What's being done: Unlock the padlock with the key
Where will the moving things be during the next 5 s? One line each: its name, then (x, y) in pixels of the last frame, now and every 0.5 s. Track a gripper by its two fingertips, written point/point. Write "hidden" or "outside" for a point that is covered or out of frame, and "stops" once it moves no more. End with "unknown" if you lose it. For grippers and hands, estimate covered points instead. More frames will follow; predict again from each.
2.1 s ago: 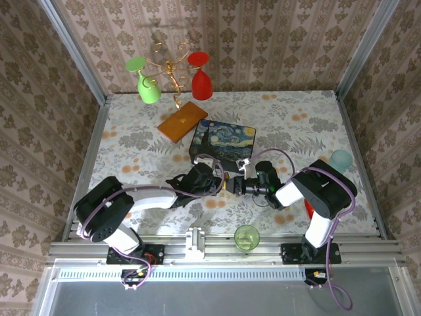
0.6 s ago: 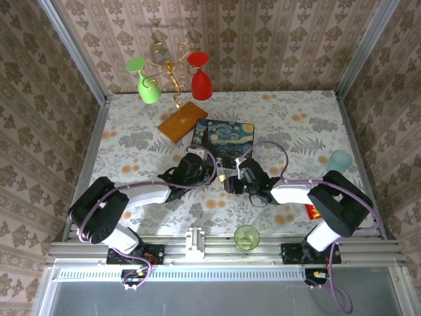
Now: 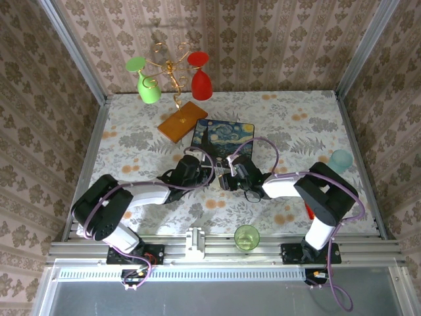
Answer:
robot's left gripper: (207, 171)/(213, 171) (206, 172)/(212, 172) (206, 173)/(212, 173) (204, 173)/(210, 173) (201, 171)/(208, 171) (200, 175)/(207, 175) stops
robot's right gripper: (221, 180)/(228, 177) (223, 179)/(226, 178) (226, 181)/(230, 178) (224, 188)/(237, 181) (226, 174)/(236, 170) (221, 173)/(229, 170) (223, 173)/(230, 171) (223, 173)/(228, 171) (224, 171)/(232, 170) (227, 173)/(233, 171) (228, 172)/(232, 171)

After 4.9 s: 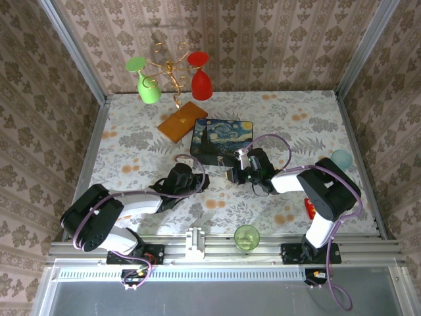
brass padlock: (227, 172) (227, 172) (227, 173) (227, 173) (226, 173) (225, 172) (225, 172) (228, 172) (232, 171) (233, 170) (242, 163)
robot's left gripper: (201, 178)/(207, 177) (202, 178)/(208, 178) (202, 177)/(209, 177) (197, 157)/(205, 157) (191, 150)/(199, 151) (190, 149)/(198, 149) (190, 149)/(198, 150) (195, 131)/(208, 134) (206, 139)/(215, 144) stops
robot's right gripper: (228, 172)/(232, 171) (228, 172)/(232, 171) (230, 172)/(234, 171) (235, 172)/(238, 171) (226, 168)/(231, 167) (224, 169)/(228, 168) (225, 168)/(226, 168) (230, 169)/(230, 169) (234, 169)/(235, 169) (235, 165)/(235, 166) (249, 156)/(249, 156)

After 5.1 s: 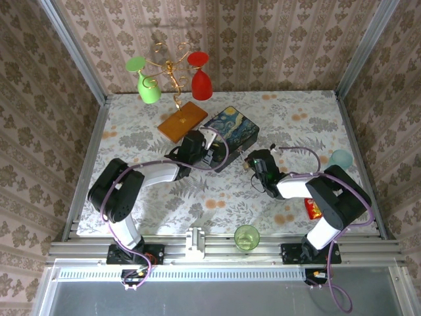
robot's right gripper: (253, 153)/(253, 154) (251, 147)/(255, 150) (249, 161)/(257, 163) (244, 163)/(251, 164) (239, 164)/(245, 165) (237, 164)/(239, 164) (248, 167)/(249, 167) (245, 165)/(247, 165) (243, 162)/(244, 163) (245, 153)/(246, 154) (248, 142)/(249, 143)

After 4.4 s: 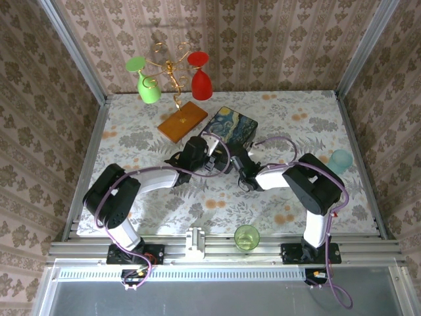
Starry Night tin box: (227, 140) (222, 140) (218, 141) (212, 141) (207, 140) (205, 139) stops
robot's left gripper: (211, 150)/(218, 154) (209, 150)/(217, 155) (202, 151)/(210, 156) (183, 149)/(192, 151) (174, 145)/(183, 146) (174, 146)/(184, 147) (175, 149)/(185, 150) (175, 149)/(185, 150) (175, 150)/(185, 151) (174, 151)/(184, 152) (168, 147)/(181, 148)
robot's right gripper: (245, 155)/(246, 156) (248, 145)/(249, 145) (261, 144)/(262, 144) (263, 159)/(264, 159) (277, 176)/(279, 176) (274, 176)/(275, 176) (277, 175)/(278, 175) (283, 176)/(287, 175) (277, 175)/(285, 173) (279, 171)/(287, 170) (277, 154)/(289, 154)

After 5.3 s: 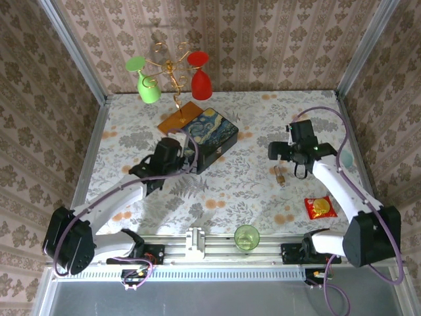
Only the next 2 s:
robot's left gripper: (177, 153)/(199, 157) (138, 150)/(163, 150) (123, 156)/(146, 155) (124, 149)/(146, 148) unknown
robot's right gripper: (274, 150)/(298, 151) (293, 147)/(317, 151) (288, 147)/(311, 150) (283, 147)/(306, 148) unknown

